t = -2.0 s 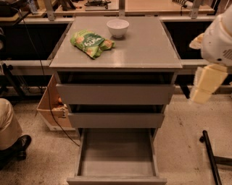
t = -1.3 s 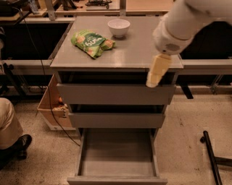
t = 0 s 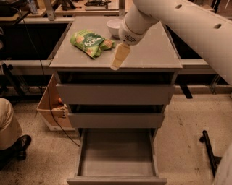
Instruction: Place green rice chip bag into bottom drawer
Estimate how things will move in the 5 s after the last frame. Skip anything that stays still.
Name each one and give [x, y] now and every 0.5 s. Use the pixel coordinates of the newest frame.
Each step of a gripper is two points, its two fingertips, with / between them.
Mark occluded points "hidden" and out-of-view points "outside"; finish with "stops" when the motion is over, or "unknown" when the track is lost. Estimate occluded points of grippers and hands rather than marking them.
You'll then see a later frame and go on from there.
green rice chip bag: [91, 43] [91, 43] [91, 43] [91, 43] [91, 43] [90, 43] [87, 43] [82, 42] [82, 43] [82, 46] [80, 55]
robot gripper: [114, 68]/[121, 28] [105, 65]/[114, 28] [96, 61]/[109, 29] [88, 56]/[105, 30] [86, 55]/[103, 31] [85, 54]/[100, 33] [84, 54]/[95, 37] [88, 50]/[91, 43] [92, 50]/[95, 44] [94, 54]/[98, 46] [94, 62]/[97, 52]

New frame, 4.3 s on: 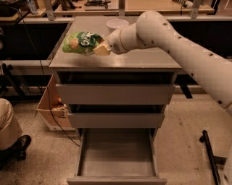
green rice chip bag: [83, 43] [81, 52] [78, 61] [77, 70] [80, 78] [93, 99] [104, 120] [108, 125] [118, 136] [125, 144] [129, 152]
robot gripper: [95, 51]/[98, 44] [94, 59]/[97, 50] [94, 67]/[97, 57] [94, 75]/[98, 63] [98, 81]/[101, 69] [109, 101]/[112, 88] [119, 121]/[120, 109] [122, 126]/[123, 114] [131, 137]/[132, 126] [137, 146]/[137, 135] [139, 155]/[140, 145]

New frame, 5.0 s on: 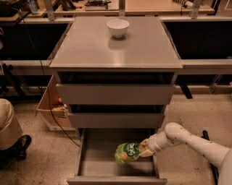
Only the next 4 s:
green rice chip bag: [129, 152] [129, 153] [128, 155] [127, 156] [125, 157] [124, 158] stops
robot gripper: [139, 155]/[140, 145] [139, 156]/[140, 146] [137, 159]/[138, 150] [136, 160]/[138, 151] [134, 161]/[136, 153] [134, 166]/[137, 153] [136, 172]/[140, 150] [146, 172]/[151, 146] [154, 173]/[160, 143]

